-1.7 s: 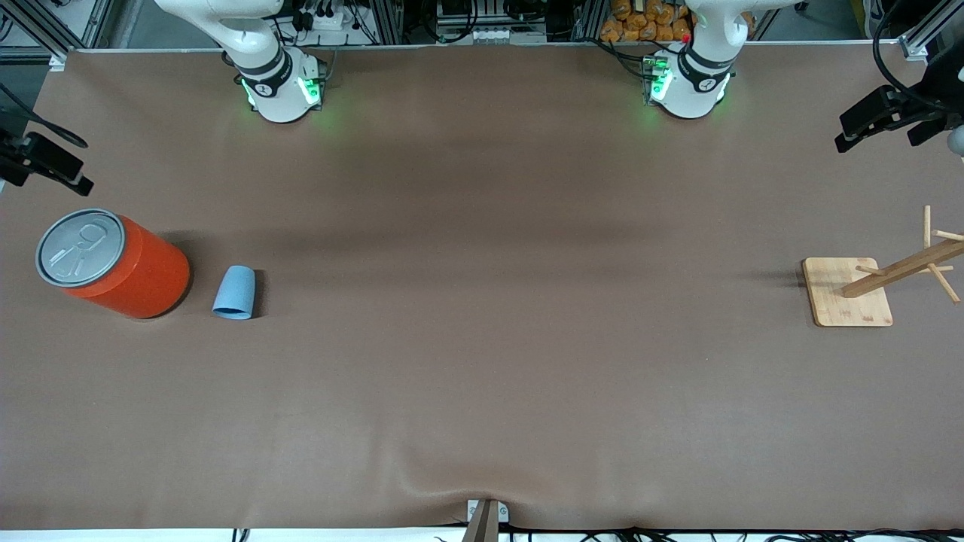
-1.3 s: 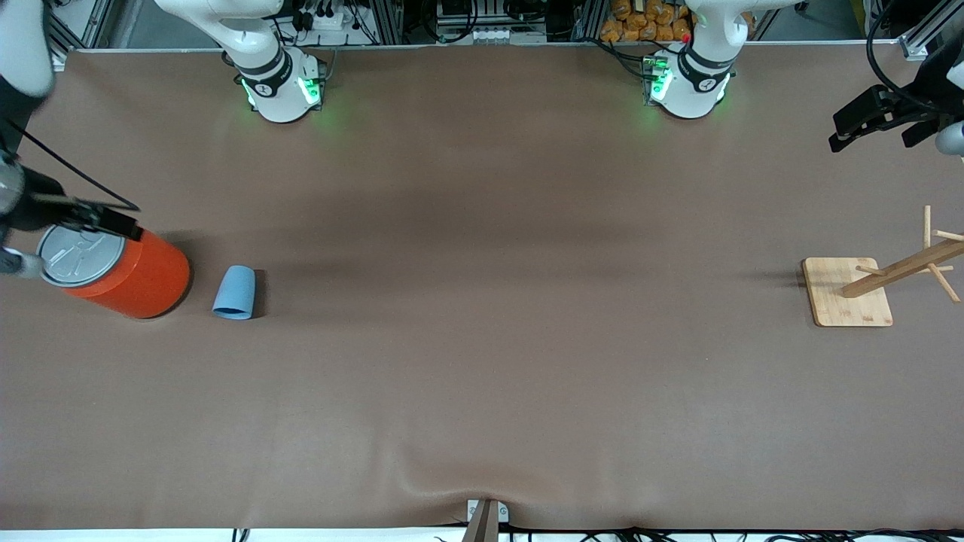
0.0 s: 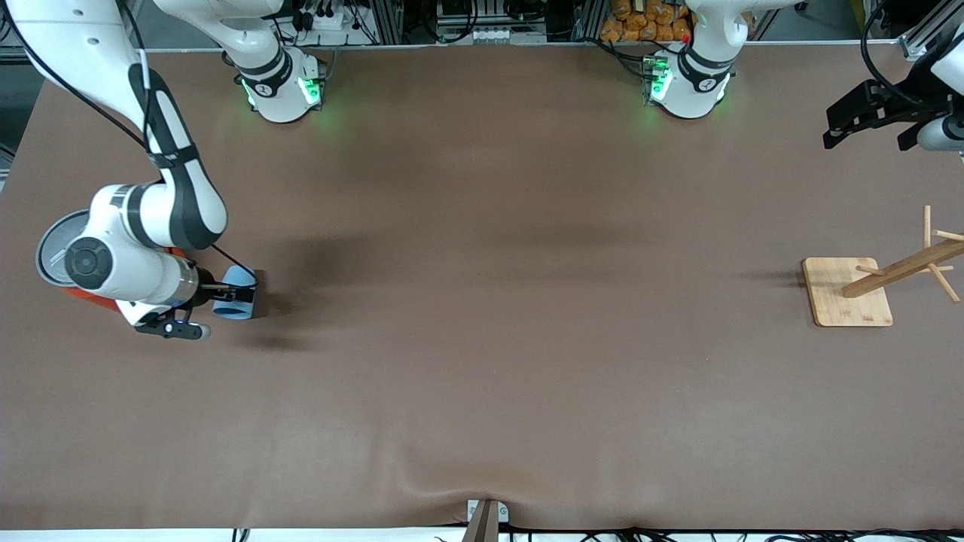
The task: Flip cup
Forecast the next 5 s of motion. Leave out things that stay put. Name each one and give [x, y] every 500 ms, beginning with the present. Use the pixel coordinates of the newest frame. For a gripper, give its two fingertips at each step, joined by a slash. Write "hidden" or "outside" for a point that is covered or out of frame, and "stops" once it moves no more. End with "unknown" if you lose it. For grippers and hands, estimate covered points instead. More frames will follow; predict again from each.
blue cup: [235, 292] [235, 292] [236, 294] [265, 297] [330, 306] [415, 293] [481, 261] [509, 237] [521, 224] [524, 227] [523, 237]
robot's left gripper: [828, 144]/[896, 145] [822, 143]/[891, 145] [814, 142]/[882, 145] [808, 141]/[877, 145] [808, 141]/[877, 145] [800, 145]/[868, 149] [793, 145]/[861, 149] stops
robot's right gripper: [209, 293]/[248, 298] [209, 294]/[248, 293] [216, 294]/[247, 292] [232, 297]/[265, 291] [307, 308]/[337, 289] [389, 307]/[411, 278] [474, 277]/[480, 246] [525, 236]/[523, 209] [524, 238]/[523, 212] [525, 241]/[525, 209] [526, 237]/[528, 204]

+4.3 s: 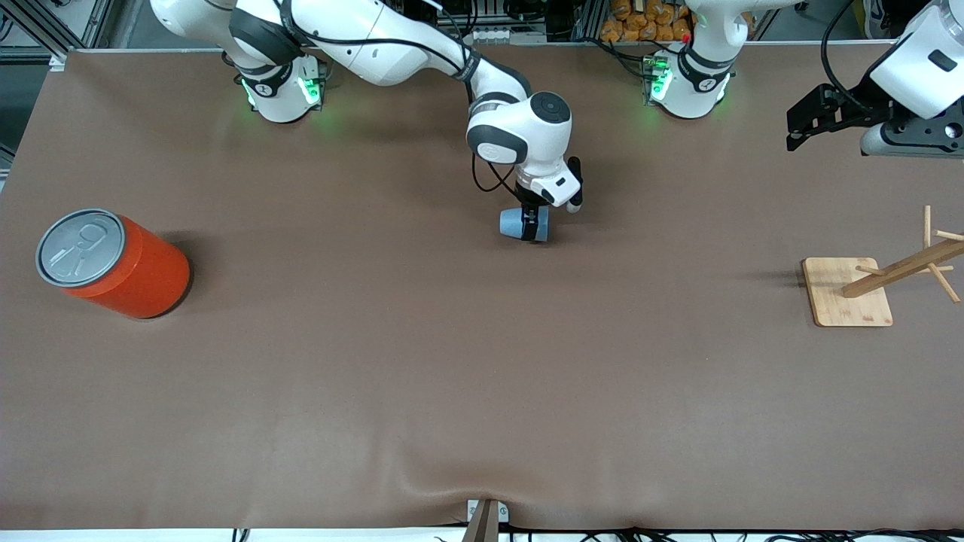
blue cup: [524, 224] [524, 234] [523, 244] [522, 254] stops
robot's right gripper: [526, 239]/[526, 209] [524, 243]/[526, 211] [519, 219]/[523, 183] [469, 243]/[485, 201] [285, 306]/[333, 267] [118, 316]/[183, 295] [77, 279]/[132, 298] [75, 254]/[120, 274] [45, 228]/[99, 243] [65, 216]/[114, 229] [41, 204]/[97, 218]

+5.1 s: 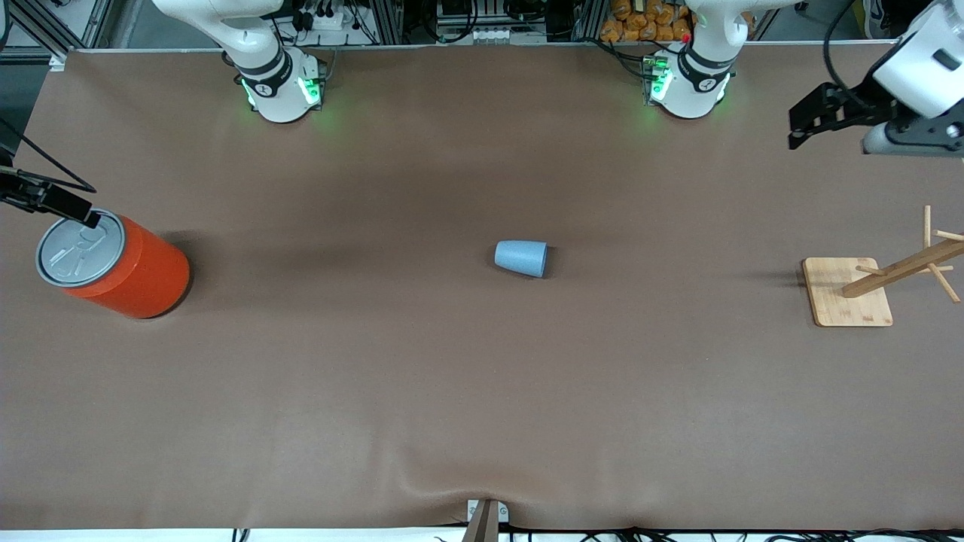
blue cup: [521, 259] [521, 259] [521, 259] [521, 259] [521, 259] [521, 259] [523, 261] [527, 266] [531, 271] [550, 279] hidden
robot's left gripper: [790, 145]/[857, 149] [694, 210]/[738, 217] [619, 231]/[652, 232] [597, 248]/[621, 246] [578, 252]/[594, 251] [558, 247]/[568, 247] [551, 255]/[559, 256] [530, 261]/[538, 261] [523, 265]/[524, 265] [566, 282]/[567, 282] [650, 289]/[653, 289]
robot's right gripper: [38, 207]/[95, 221] [25, 213]/[82, 228] [21, 211]/[80, 225] [17, 202]/[77, 216] stops

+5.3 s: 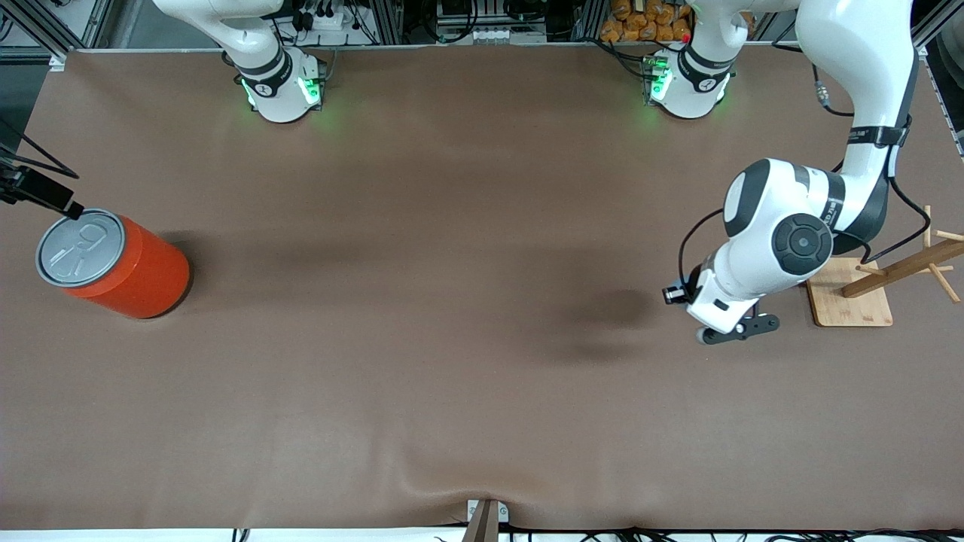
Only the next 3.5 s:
robot's left gripper: [678, 299]/[681, 298] [715, 318]/[717, 317] [719, 322]/[723, 321] [725, 328]/[755, 317] [776, 271]/[828, 254] [785, 197]/[841, 186] [793, 169]/[853, 163] [806, 165]/[868, 159]

